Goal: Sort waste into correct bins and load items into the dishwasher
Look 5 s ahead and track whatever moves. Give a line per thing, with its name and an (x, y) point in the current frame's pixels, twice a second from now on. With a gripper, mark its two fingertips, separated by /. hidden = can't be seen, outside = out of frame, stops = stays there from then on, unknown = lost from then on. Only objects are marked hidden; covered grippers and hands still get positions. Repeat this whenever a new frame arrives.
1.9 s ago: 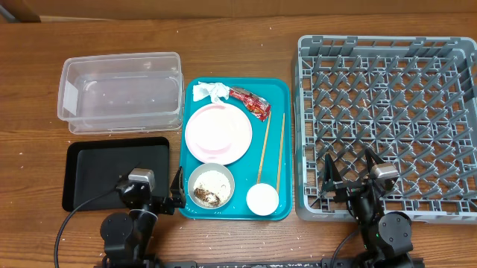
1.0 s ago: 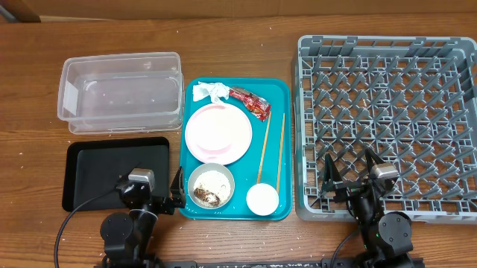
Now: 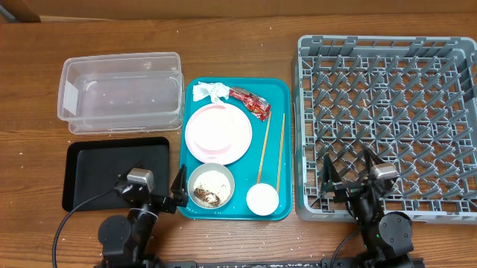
white cup: (262, 199) (262, 199) (262, 199) (263, 200) (256, 176) (239, 132) (243, 136) (247, 141) (311, 152) (329, 166) (326, 168)
robot's left gripper: (147, 160)/(184, 166) (158, 159)/(192, 165) (216, 148)/(246, 154) (234, 192)/(263, 201) (246, 172)/(246, 172) (234, 133)/(234, 133) (240, 135)/(240, 135) (239, 134)/(247, 136) (185, 142)/(203, 135) (179, 147)/(199, 140) (190, 154)/(215, 154)
robot's right gripper: (326, 156)/(363, 148) (324, 158)/(361, 146) (310, 123)/(348, 118) (329, 122)/(365, 130) (327, 126)/(362, 133) (286, 133)/(299, 110) (256, 158)/(255, 130) (256, 147)/(259, 132) (333, 144)/(356, 150) (320, 156)/(353, 165) (316, 125)/(348, 136)

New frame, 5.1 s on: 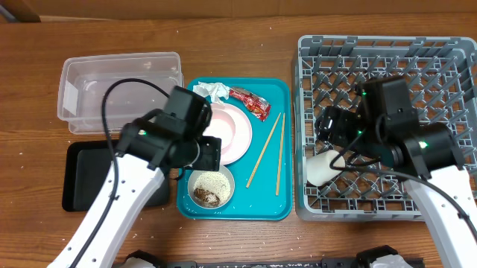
grey bowl: (211, 186) (211, 186) (211, 186) (196, 177) (180, 169) (146, 158) (144, 158) (133, 158) (145, 150) (169, 148) (200, 166)
rice with brown food scraps: (211, 188) (211, 188) (211, 188) (196, 181) (180, 173) (141, 168) (135, 177) (130, 184) stops
robot's left gripper: (193, 157)/(218, 158) (215, 148)/(235, 150) (226, 181)/(245, 184) (232, 188)/(233, 188) (216, 171)/(216, 170) (154, 148)/(154, 148) (139, 148)/(139, 148) (130, 150)/(130, 150) (137, 147)/(137, 147) (176, 135)/(176, 135) (226, 184)/(226, 184)

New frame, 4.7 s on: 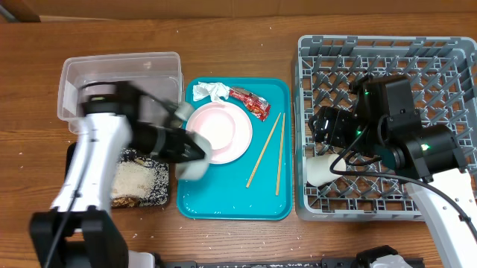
grey bowl: (192, 156) (207, 174) (220, 191) stops
red wrapper: (251, 103) (251, 103) (251, 103) (252, 103) (254, 103) (255, 103) (255, 105) (192, 80) (159, 87) (142, 97) (142, 97)
crumpled white napkin: (211, 92) (211, 92) (211, 92) (211, 92) (211, 92) (211, 92) (211, 92) (211, 92) (211, 92) (212, 92) (203, 85)
robot's left gripper: (207, 161)/(207, 161) (229, 190)/(236, 191) (230, 98)/(254, 98) (249, 94)/(270, 94) (258, 100)/(258, 100) (253, 91)/(269, 82) (260, 102)/(260, 102) (193, 67)/(193, 67) (159, 67)/(180, 59) (207, 85)/(229, 89) (216, 74)/(216, 74)

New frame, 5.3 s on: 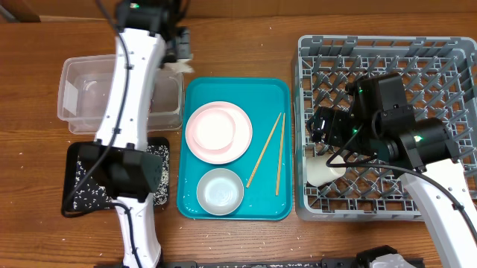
crumpled white napkin: (174, 67) (155, 83) (145, 94) stops
robot's left gripper: (162, 59)/(162, 59) (176, 84)/(192, 82) (226, 133)/(235, 135) (234, 145)/(244, 147) (201, 170)/(211, 172) (122, 198)/(173, 195) (106, 193)/(157, 184) (123, 168)/(170, 176) (143, 157)/(185, 168) (149, 155)/(189, 165) (149, 155)/(189, 165)
robot's right gripper: (308, 126)/(342, 134) (308, 126)/(343, 134) (342, 120)/(379, 139) (344, 123)/(381, 142) (344, 123)/(381, 142) (344, 123)/(381, 142) (344, 123)/(381, 142) (344, 123)/(381, 142) (344, 123)/(381, 142) (344, 123)/(381, 142) (342, 118)/(378, 137)

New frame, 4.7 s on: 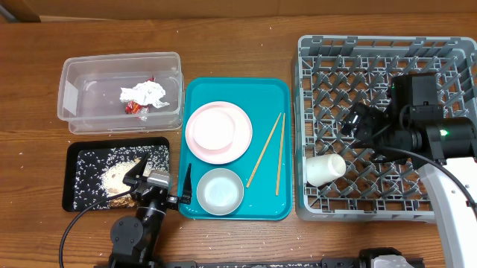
wooden chopstick: (264, 150) (264, 150) (264, 150) (264, 150) (267, 132) (297, 120) (314, 117) stops
wooden chopstick: (280, 154) (280, 154) (280, 154) (280, 154) (280, 154) (280, 154) (280, 154) (279, 154) (276, 145) (292, 130) (315, 117)
robot's right gripper: (344, 123)/(381, 142) (326, 104)/(349, 117) (255, 135)/(275, 139) (260, 147)/(270, 151) (269, 134)/(269, 134) (310, 101)/(310, 101) (264, 126)/(282, 122) (269, 144)/(287, 142) (278, 145)/(278, 145) (310, 86)/(310, 86) (285, 104)/(300, 102)

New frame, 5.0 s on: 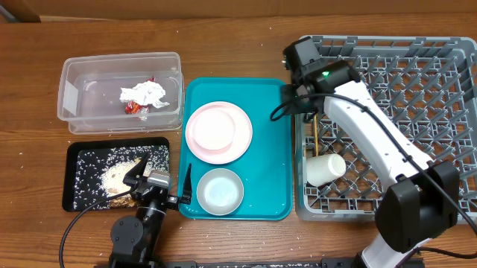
small pink bowl: (214, 130) (214, 130) (226, 129) (389, 65) (386, 83) (384, 101) (383, 105) (378, 109) (356, 121) stops
robot's right gripper: (285, 104)/(300, 102) (228, 118)/(247, 117) (251, 127)/(252, 127) (413, 97)/(413, 97) (419, 118)/(419, 118) (396, 113)/(396, 113) (412, 113)/(412, 113) (375, 118)/(391, 120) (274, 133)/(300, 132) (241, 186)/(259, 185) (245, 184)/(251, 184)

